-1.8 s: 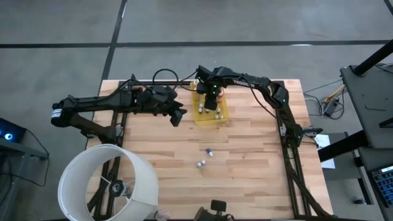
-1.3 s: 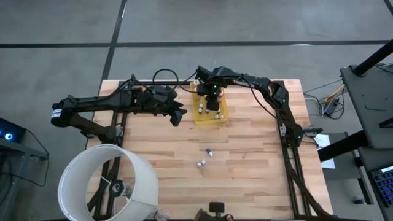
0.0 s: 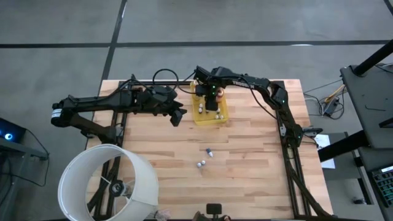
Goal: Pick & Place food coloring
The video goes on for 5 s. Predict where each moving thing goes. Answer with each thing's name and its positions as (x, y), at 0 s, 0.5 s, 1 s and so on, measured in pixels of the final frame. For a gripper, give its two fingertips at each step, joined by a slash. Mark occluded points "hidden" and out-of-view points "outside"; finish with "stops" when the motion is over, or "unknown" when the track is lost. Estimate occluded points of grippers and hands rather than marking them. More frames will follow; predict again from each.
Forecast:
robot's left gripper: (183, 106)/(187, 110) (183, 106)/(187, 110) (183, 106)/(187, 110) (183, 106)/(187, 110) (183, 106)/(187, 110) (183, 106)/(187, 110) (183, 106)/(187, 110) (183, 106)/(187, 111) (190, 121)/(192, 127) (198, 149)/(199, 155) (196, 154)/(198, 160)
robot's right gripper: (207, 101)/(207, 98) (207, 104)/(207, 101) (206, 104)/(206, 102) (206, 105)/(206, 103) (207, 106)/(207, 103) (208, 107)/(208, 102) (208, 102)/(209, 97) (213, 115)/(214, 110) (221, 128)/(222, 124) (224, 133)/(224, 129) (223, 129)/(224, 125)

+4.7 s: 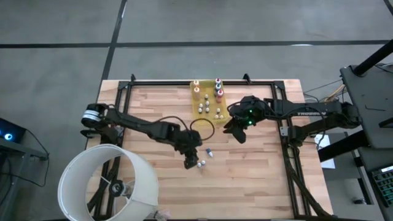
robot's left gripper: (197, 153)/(198, 159) (195, 155)/(198, 161) (196, 160)/(199, 166) (198, 161)/(201, 167) (198, 160)/(201, 166) (200, 162)/(202, 168) (199, 163)/(201, 169) (199, 164)/(201, 167) (201, 160)/(202, 162) (199, 127)/(200, 129) (197, 113)/(198, 115)
robot's right gripper: (223, 132)/(224, 128) (223, 129)/(224, 125) (223, 129)/(223, 125) (223, 128)/(223, 124) (223, 127)/(223, 123) (223, 126)/(223, 123) (223, 126)/(223, 123) (223, 126)/(223, 123) (223, 126)/(223, 123) (224, 126)/(224, 123) (236, 116)/(237, 114)

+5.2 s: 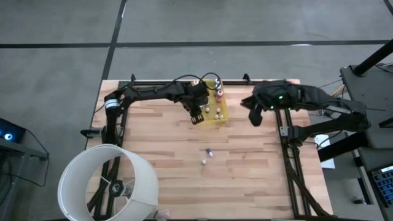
robot's left gripper: (198, 111)/(199, 113) (199, 105)/(200, 107) (198, 105)/(199, 107) (197, 102)/(198, 104) (197, 103)/(198, 105) stops
robot's right gripper: (240, 105)/(241, 102) (250, 85)/(251, 83) stops

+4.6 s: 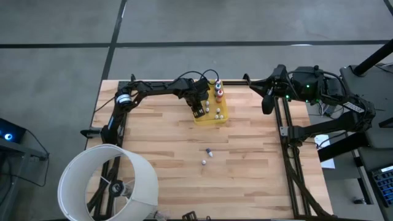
robot's left gripper: (197, 105)/(198, 108) (197, 105)/(198, 108) (198, 100)/(199, 102) (205, 103)/(206, 106) (209, 117)/(209, 117) (209, 122)/(209, 122) (207, 142)/(207, 142) (201, 155)/(202, 158) (201, 151)/(202, 159) (206, 154)/(207, 163) (208, 155)/(208, 164)
robot's right gripper: (250, 86)/(251, 84) (250, 87)/(251, 84) (250, 86)/(251, 84) (249, 95)/(251, 92) (247, 110)/(248, 107) (240, 125)/(240, 123) (239, 133)/(238, 130) (241, 130)/(241, 128) (243, 130)/(243, 128) (249, 126)/(248, 123) (252, 125)/(252, 123)

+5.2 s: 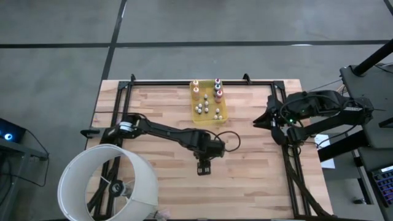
robot's left gripper: (206, 156)/(206, 164) (203, 159)/(204, 167) (201, 159)/(203, 167) (203, 158)/(205, 166) (204, 159)/(205, 165) (204, 160)/(205, 163) (204, 161)/(205, 162) (206, 142)/(206, 144) (208, 112)/(209, 113) (201, 113)/(202, 114) (199, 115)/(200, 117)

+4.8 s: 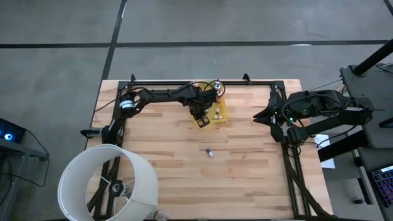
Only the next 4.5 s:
robot's left gripper: (199, 115)/(199, 116) (200, 115)/(201, 117) (199, 117)/(200, 118) (199, 116)/(200, 118) (199, 116)/(200, 118) (199, 117)/(201, 120) (208, 110)/(210, 113) (211, 130)/(211, 134) (207, 148)/(206, 151) (210, 148)/(207, 152)

